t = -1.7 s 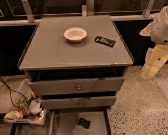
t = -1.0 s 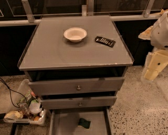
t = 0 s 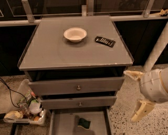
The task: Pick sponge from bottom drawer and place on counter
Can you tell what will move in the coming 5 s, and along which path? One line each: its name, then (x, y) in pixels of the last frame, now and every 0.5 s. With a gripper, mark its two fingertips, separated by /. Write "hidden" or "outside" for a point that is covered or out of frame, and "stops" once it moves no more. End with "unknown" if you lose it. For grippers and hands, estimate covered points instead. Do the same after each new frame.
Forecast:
robot gripper: (124, 72)/(132, 121) (123, 73)/(132, 121) (119, 78)/(126, 123) (115, 85)/(115, 126) (110, 92)/(105, 129) (109, 92)/(104, 129) (106, 94)/(100, 128) (102, 96)/(97, 128) (99, 100)/(93, 129) (98, 101)/(93, 131) (95, 104)/(92, 134)

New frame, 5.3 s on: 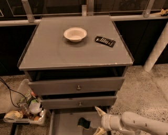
robot gripper: (95, 107)/(92, 134) (95, 109)/(93, 134) (96, 110)/(93, 134) (95, 110)/(92, 134) (94, 112)/(91, 134) (92, 113)/(90, 134) (90, 114)/(88, 134) (89, 114)/(87, 134) (87, 117)/(85, 133) (86, 119)/(84, 130) (86, 119)/(84, 129)

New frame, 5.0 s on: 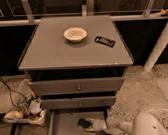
green and yellow sponge: (84, 124) (85, 123) (88, 123) (92, 123) (96, 123) (100, 118) (104, 112) (105, 109) (105, 109) (106, 103) (106, 98)
robot gripper: (86, 119)/(84, 129) (86, 119)/(85, 129) (89, 118)/(88, 129) (94, 118)/(93, 129) (98, 118)/(97, 130) (102, 112)/(101, 125) (105, 107)/(105, 120) (107, 103)/(107, 117) (107, 103)/(107, 117) (106, 97)/(108, 112) (106, 90)/(110, 106)

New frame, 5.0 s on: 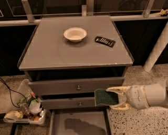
green and yellow sponge: (106, 98) (105, 88) (101, 79) (98, 66) (96, 54) (92, 45) (87, 45) (86, 42) (87, 42) stops
robot gripper: (106, 90)/(110, 106) (104, 80)/(108, 98) (101, 70)/(104, 89) (99, 59)/(101, 76) (98, 47)/(97, 64) (95, 39)/(93, 55) (90, 40)/(88, 54) (88, 37)/(87, 50) (89, 36)/(88, 49) (89, 36)/(89, 49) (89, 37)/(89, 51)

